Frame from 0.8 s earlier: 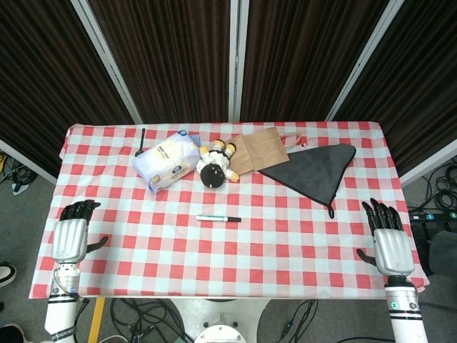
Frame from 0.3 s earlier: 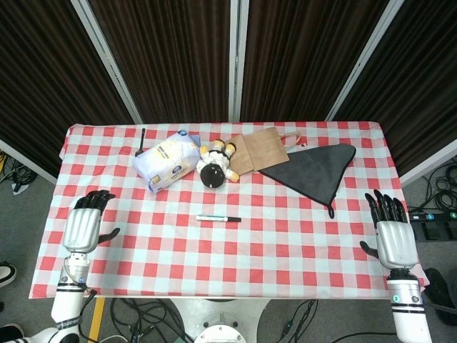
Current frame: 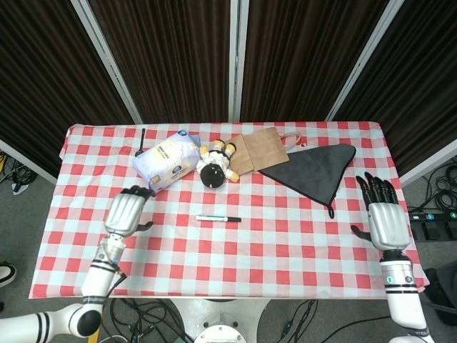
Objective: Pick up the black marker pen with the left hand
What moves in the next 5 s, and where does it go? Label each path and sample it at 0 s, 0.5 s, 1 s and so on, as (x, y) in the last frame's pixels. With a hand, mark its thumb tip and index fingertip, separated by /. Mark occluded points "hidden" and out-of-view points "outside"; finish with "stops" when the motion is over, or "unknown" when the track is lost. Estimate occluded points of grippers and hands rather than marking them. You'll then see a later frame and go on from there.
white marker pen body: (216, 219) (216, 219) (216, 219) (216, 219) (216, 217) (217, 214) (226, 211) (232, 208) (233, 206) (235, 208) (237, 209)
black marker cap: (234, 219) (234, 219) (234, 219) (234, 219) (234, 216) (236, 211) (245, 207) (252, 204) (253, 202) (255, 203) (257, 204)
left robot hand: (152, 223)/(154, 194) (209, 227)/(213, 208) (211, 225)/(213, 212) (212, 224)/(214, 215) (211, 222)/(213, 215) (211, 220)/(213, 212) (219, 218)/(220, 209) (225, 215)/(226, 206) (225, 213)/(226, 204) (227, 215)/(227, 206) (229, 216)/(229, 208)
right robot hand: (351, 227)/(357, 177) (341, 222)/(345, 172) (346, 223)/(350, 173) (348, 224)/(352, 174) (347, 224)/(351, 175) (345, 224)/(348, 175) (321, 221)/(320, 172) (288, 218)/(281, 181) (267, 216)/(258, 193) (262, 213)/(254, 195) (259, 210)/(254, 198)

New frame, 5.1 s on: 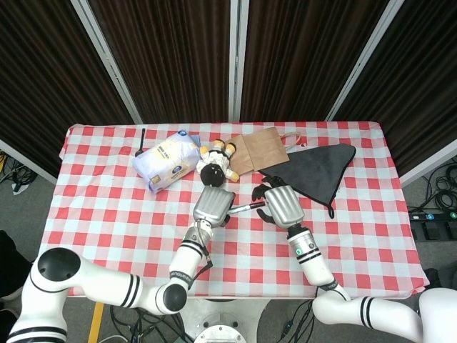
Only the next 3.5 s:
white marker pen body: (237, 209) (238, 209) (234, 209) (218, 209) (209, 212) (203, 214) stops
black marker cap: (258, 204) (258, 203) (260, 201) (273, 203) (278, 208) (285, 218) (290, 224) (290, 224)
left robot hand: (229, 217)/(230, 208) (230, 217)/(231, 208) (227, 217)/(228, 208) (211, 216)/(213, 207) (202, 218)/(205, 205) (198, 222)/(203, 203) (186, 216)/(191, 191) (172, 204)/(174, 177)
right robot hand: (258, 209)/(254, 199) (258, 207)/(256, 200) (260, 205)/(260, 198) (273, 207)/(273, 200) (278, 211)/(279, 204) (280, 219)/(276, 200) (291, 222)/(286, 191) (306, 219)/(305, 184)

